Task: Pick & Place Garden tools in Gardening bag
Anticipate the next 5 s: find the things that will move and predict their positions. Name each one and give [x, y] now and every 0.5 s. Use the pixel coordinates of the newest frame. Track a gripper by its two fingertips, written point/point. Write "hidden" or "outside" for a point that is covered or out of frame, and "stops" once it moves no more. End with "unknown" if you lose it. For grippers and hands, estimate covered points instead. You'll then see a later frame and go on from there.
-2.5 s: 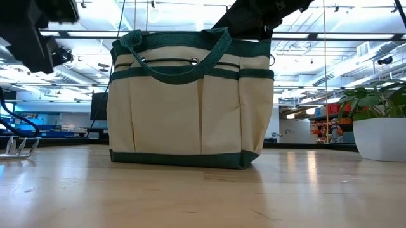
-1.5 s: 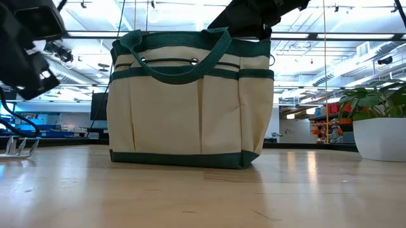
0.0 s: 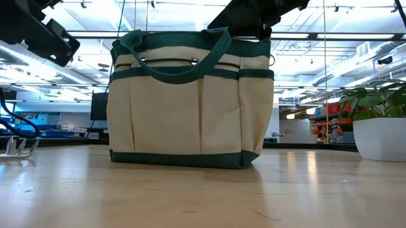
wooden-handled hand rake: [9, 150] [9, 150] [9, 150] [9, 150] [9, 150] [9, 150] [8, 150] [7, 150] [8, 150] [17, 139] [47, 103]
robot's left gripper: [69, 49]/[53, 39] [30, 89]/[20, 77] outside outside outside [9, 144]/[7, 141] [12, 144]/[10, 142] [8, 144]/[8, 143] [4, 144]/[4, 144] [15, 125]/[15, 125] [55, 80]/[55, 80]

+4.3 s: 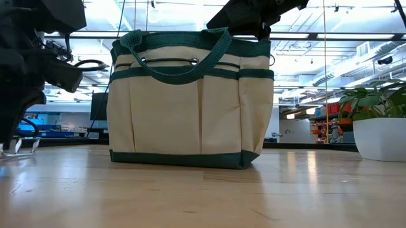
wooden-handled hand rake: [9, 149] [29, 122] [74, 74] [115, 34] [140, 26] [165, 18] [180, 22] [182, 22] [185, 19] stops
robot's left gripper: [4, 143]/[4, 143] [43, 99]/[43, 99] [75, 55]/[75, 55] [109, 20]/[109, 20] outside outside [168, 3]/[168, 3] [170, 0]/[170, 0] outside outside outside
robot's right gripper: [209, 29]/[210, 33] [209, 29]/[210, 33] [208, 29]/[210, 34] [202, 33]/[204, 38] [190, 19]/[191, 25] outside outside/[186, 7] [187, 7]/[188, 21] [187, 8]/[189, 22] [186, 6]/[189, 21] [178, 11]/[179, 16]

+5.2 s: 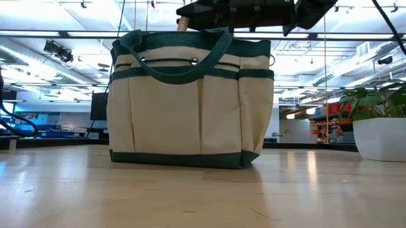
wooden-handled hand rake: [183, 21] [195, 14] [209, 9] [212, 10] [217, 19] [221, 27] hidden hidden hidden hidden hidden
robot's left gripper: outside outside outside [144, 2]/[145, 1] [138, 8]/[138, 7] [138, 8]/[138, 8] [138, 8]/[138, 8] [138, 8]/[137, 8] [136, 9]/[136, 9] stops
robot's right gripper: [178, 13]/[178, 17] [185, 1]/[186, 6] outside outside [204, 9]/[206, 13] [210, 18]/[212, 22] [210, 14]/[212, 24] [210, 14]/[212, 27] [221, 11]/[223, 26] [315, 20]/[310, 39] outside

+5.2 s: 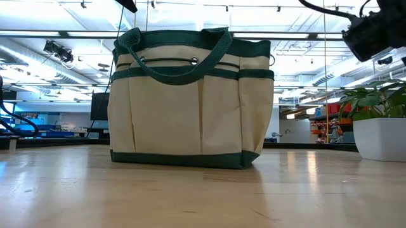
red and black gardening glove: hidden hidden hidden hidden hidden [383, 95] [314, 38] [246, 5] [213, 7] [199, 16] [192, 22]
robot's right gripper: outside outside outside outside outside outside [301, 11]/[301, 11] outside outside outside [203, 17]/[203, 17]

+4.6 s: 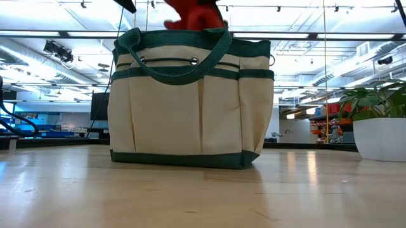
red and black gardening glove: [197, 17] [191, 23] [188, 23] [185, 24] [181, 27] [180, 27] [176, 23] [181, 23] stops
robot's right gripper: [200, 2]/[200, 2] [201, 16]/[201, 16] [205, 23]/[205, 23] [209, 22]/[209, 22] [208, 32]/[208, 32] [208, 28]/[208, 31] [209, 16]/[210, 19] [212, 17]/[214, 24] [216, 8]/[218, 20] outside outside

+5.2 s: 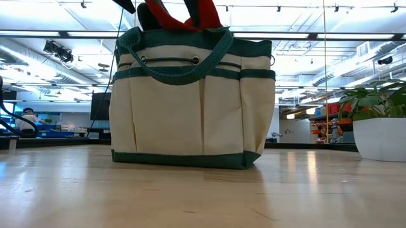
robot's left gripper: [133, 11]/[133, 11] [134, 10]/[134, 10] [124, 28]/[124, 28] [125, 52]/[125, 51] [115, 78]/[114, 77] [112, 82]/[111, 81] [113, 82]/[112, 80] [113, 80]/[112, 78] [112, 56]/[111, 53] [110, 41]/[108, 38] [102, 19]/[100, 15]
robot's right gripper: outside outside outside/[274, 2] [282, 28]/[281, 33] [292, 41]/[290, 46] [292, 49]/[291, 53] [292, 55]/[291, 59] [292, 54]/[291, 58] [297, 39]/[296, 44] [311, 15]/[308, 21] outside

